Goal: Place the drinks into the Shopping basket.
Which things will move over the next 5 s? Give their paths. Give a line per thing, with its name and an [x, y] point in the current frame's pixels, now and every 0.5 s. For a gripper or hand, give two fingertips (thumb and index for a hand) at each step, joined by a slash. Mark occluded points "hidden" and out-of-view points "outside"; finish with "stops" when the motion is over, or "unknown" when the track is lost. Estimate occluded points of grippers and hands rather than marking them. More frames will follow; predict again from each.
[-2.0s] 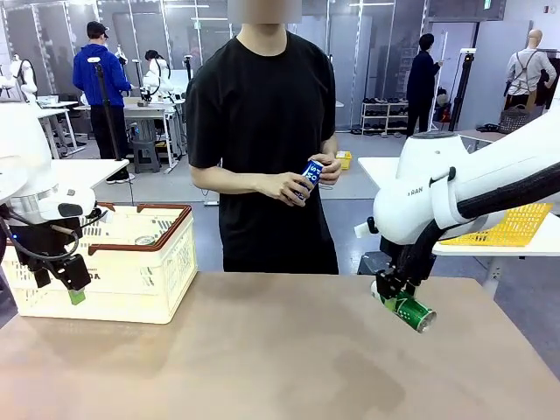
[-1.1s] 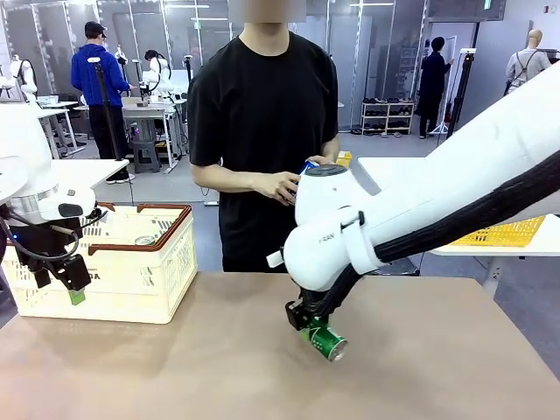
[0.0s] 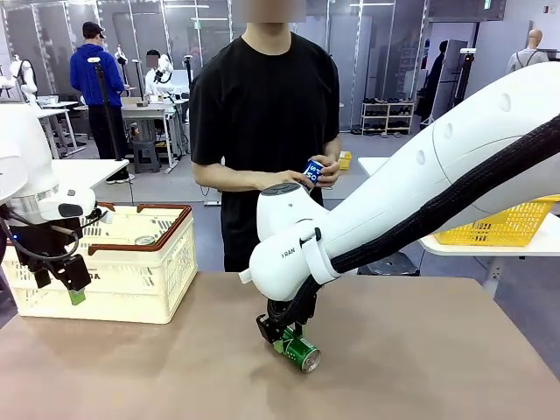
blue Pocari Sweat can: [307, 181] [307, 182] hidden hidden hidden [313, 212] [313, 274] [313, 306] stops
hand on the left: [300, 177]/[313, 186] [300, 178]/[313, 186] [297, 179]/[310, 189] [301, 186]/[313, 196] [304, 192]/[316, 203] [306, 204]/[318, 216] [305, 256]/[313, 279] [305, 281]/[301, 316] [304, 272]/[296, 292] [298, 263]/[293, 272] [290, 260]/[287, 270]
hand on the right: [312, 158]/[321, 171] [312, 158]/[321, 171] outside outside outside [337, 238]/[340, 245] [338, 233]/[342, 239] [342, 226]/[346, 232] [355, 225]/[357, 232] outside outside
robot's left gripper: [78, 302]/[48, 285] [78, 302]/[48, 285] [77, 302]/[48, 286] [77, 302]/[48, 286] [77, 302]/[48, 286] [81, 300]/[56, 282] [129, 299]/[113, 276] [200, 310]/[190, 287] [221, 319]/[211, 297] [185, 307]/[178, 284] [123, 317]/[115, 294]
robot's right gripper: [301, 335]/[278, 350] [302, 327]/[273, 345] [336, 301]/[309, 321] [422, 283]/[398, 304] [443, 288]/[420, 308] stops

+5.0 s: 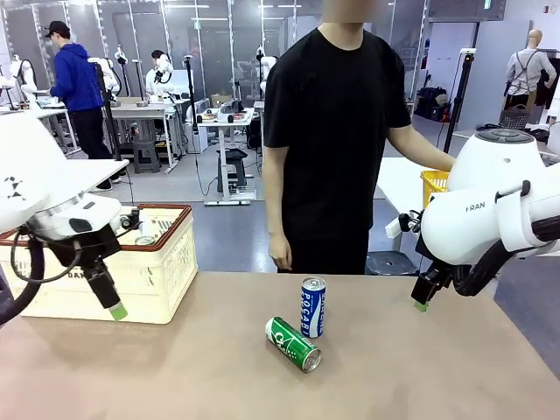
blue Pocari Sweat can: hidden hidden [384, 171] [362, 177] [340, 182] [337, 182] [336, 179] [334, 176] [339, 175] [342, 174] [345, 173]
hand on the left: [290, 260]/[287, 270] [311, 227]/[315, 238] [333, 193]/[343, 206] [330, 189]/[341, 200] [327, 185]/[338, 195] [329, 180]/[342, 188] [330, 177]/[344, 184] [331, 174]/[347, 179] [334, 173]/[350, 178] [336, 173]/[352, 177] [339, 172]/[356, 176]
hand on the right: outside outside [379, 155]/[395, 167] [360, 158]/[374, 173] [341, 161]/[352, 180] [341, 163]/[352, 181] [346, 183]/[355, 200] [338, 220]/[341, 229] [349, 234]/[353, 241] stops
robot's left gripper: [123, 317]/[115, 294] [114, 321]/[103, 299] [114, 322]/[102, 300] [127, 322]/[119, 298] [168, 326]/[172, 294] [212, 325]/[222, 292] [210, 322]/[221, 290] [231, 324]/[246, 290] [259, 346]/[283, 312] [262, 348]/[286, 315] [265, 351]/[291, 320]

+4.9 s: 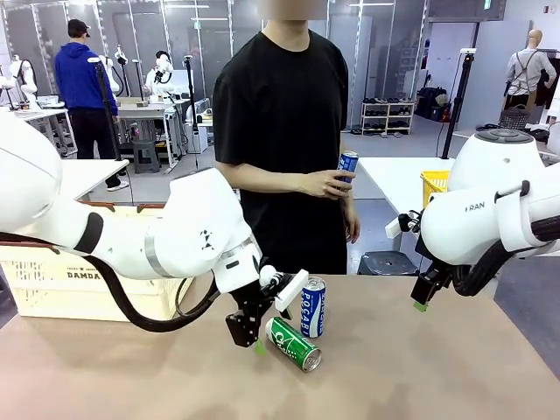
green soda can: [293, 344] [293, 344] [293, 344] [293, 344] [292, 345] [291, 346] [289, 348] [277, 358] [259, 328] [238, 287] [231, 272]
blue Pocari Sweat can: [345, 173] [347, 174] [350, 172] [350, 172] [349, 173] [347, 173] [345, 172] [341, 171] [332, 172] [321, 173] [310, 180]
hand on the left: [339, 171]/[355, 176] [341, 172]/[358, 175] [344, 171]/[361, 173] [344, 171]/[360, 173] [344, 171]/[359, 174] [342, 171]/[358, 174] [339, 171]/[355, 173] [335, 169]/[351, 172] [325, 170]/[341, 173] [314, 171]/[329, 175] [303, 177]/[318, 183]
hand on the right: [347, 235]/[351, 243] [349, 235]/[351, 242] [352, 235]/[353, 242] [351, 235]/[352, 243] [350, 235]/[352, 243] [349, 236]/[351, 244] [347, 236]/[349, 244] [346, 236]/[348, 244] [341, 237]/[344, 244] [336, 237]/[339, 244] [332, 228]/[331, 235]
robot's left gripper: [264, 351]/[289, 319] [272, 349]/[298, 320] [276, 356]/[302, 330] [277, 356]/[304, 332] [276, 359]/[303, 335] [281, 357]/[299, 341] [288, 353]/[293, 348] [272, 366]/[289, 351] [260, 345]/[274, 327] [233, 288]/[245, 269] [226, 284]/[239, 265]

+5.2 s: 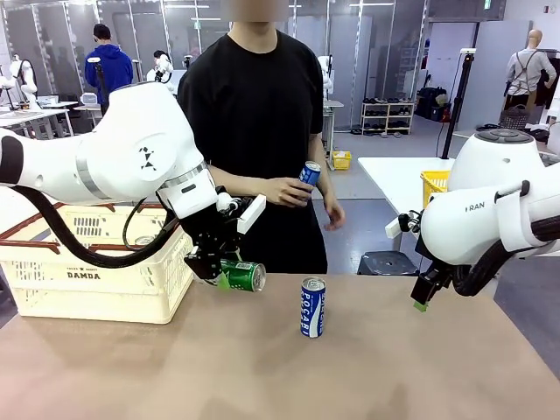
green soda can: [231, 274] [219, 266] [174, 222] [136, 198] [112, 204] [98, 208] [97, 217] [93, 223] [93, 234] [95, 250] hidden
blue Pocari Sweat can: [305, 184] [303, 185] [313, 185] [325, 184] [338, 181] [336, 179] [329, 180] [325, 179] [327, 177] [333, 177] [343, 175]
hand on the left: [299, 181]/[313, 188] [292, 181]/[304, 186] [284, 205]/[285, 213] [266, 234]/[260, 243] [236, 266]/[230, 270] [224, 268]/[219, 274] [219, 268]/[214, 276] [216, 268]/[212, 276] [219, 268]/[214, 277] [226, 269]/[220, 277] [236, 268]/[230, 275]
hand on the right: [330, 222]/[326, 229] [318, 185]/[300, 198] [324, 179]/[307, 198] [335, 174]/[317, 198] [347, 170]/[329, 198] [343, 168]/[326, 195] [337, 168]/[320, 196] [333, 166]/[316, 195] [334, 165]/[316, 193] [341, 166]/[322, 193] [352, 164]/[333, 191]
robot's left gripper: [227, 286]/[239, 267] [215, 277]/[227, 259] [172, 221]/[183, 205] [134, 204]/[142, 189] [109, 214]/[117, 200] [99, 216]/[108, 202] [102, 220]/[110, 206] [89, 234]/[99, 223] [92, 240]/[101, 229] [94, 256]/[104, 246] [95, 265]/[104, 254]

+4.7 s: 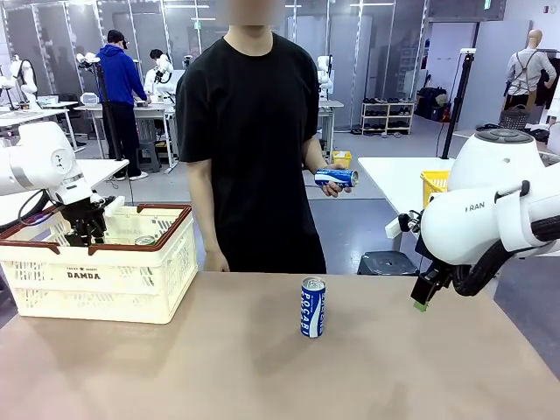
blue Pocari Sweat can: [336, 178] [348, 173] [365, 174] [382, 175] [386, 176] [373, 177] [354, 178] [340, 178] [335, 176] [343, 177] [356, 179]
hand on the left: [228, 269]/[222, 276] [241, 267]/[235, 274] [259, 267]/[253, 273] [274, 267]/[269, 272] [275, 267]/[270, 272] [260, 267]/[255, 272] [242, 268]/[237, 274] [230, 269]/[225, 276] [226, 269]/[220, 276] [234, 269]/[228, 276] [245, 269]/[239, 276]
hand on the right: [345, 166]/[326, 193] [357, 162]/[339, 189] [373, 163]/[357, 190] [389, 162]/[374, 191] [395, 165]/[376, 192] [382, 165]/[361, 192] [363, 167]/[343, 194] [346, 167]/[330, 194] [334, 165]/[321, 192] [346, 165]/[330, 193] [364, 165]/[344, 195]
robot's left gripper: [94, 260]/[104, 250] [95, 267]/[105, 257] [98, 272]/[108, 262] [95, 278]/[107, 266] [90, 275]/[107, 259] [90, 273]/[106, 257] [90, 269]/[107, 253] [97, 227]/[116, 209] [103, 231]/[130, 212] [101, 247]/[133, 227] [104, 243]/[136, 222]

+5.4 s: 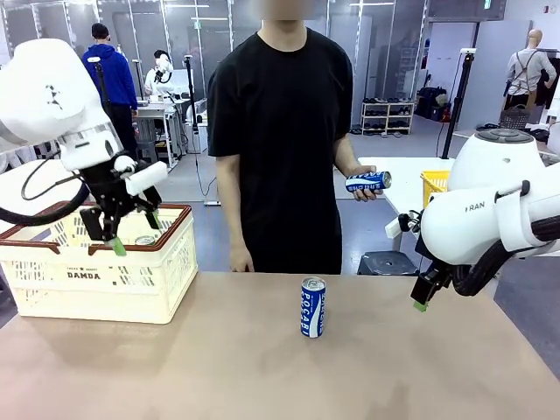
blue Pocari Sweat can: [368, 182] [372, 186] [375, 191] [375, 205] [388, 264] [394, 293] [394, 301] [395, 305] stops
hand on the left: [252, 269]/[246, 276] [254, 268]/[248, 274] [254, 269]/[248, 275] [247, 269]/[241, 276] [247, 262]/[241, 270] [255, 258]/[249, 265] [268, 255]/[264, 261] [280, 253]/[276, 259] [275, 252]/[271, 257] [249, 250]/[245, 255] [233, 250]/[228, 255]
hand on the right: [375, 168]/[357, 199] [384, 175]/[361, 202] [386, 178]/[363, 207] [382, 192]/[366, 218] [381, 251]/[399, 259] [374, 266]/[397, 269] [363, 251]/[373, 257] [360, 239]/[362, 247] [366, 238]/[367, 246] [348, 244]/[350, 252] [330, 246]/[332, 254]
robot's left gripper: [124, 255]/[157, 231] [122, 305]/[160, 280] [153, 294]/[184, 267] [204, 280]/[232, 255] [241, 282]/[267, 259] [232, 274]/[258, 252] [177, 286]/[205, 261] [160, 301]/[189, 275] [188, 291]/[216, 264] [222, 283]/[249, 258] [224, 283]/[250, 258]

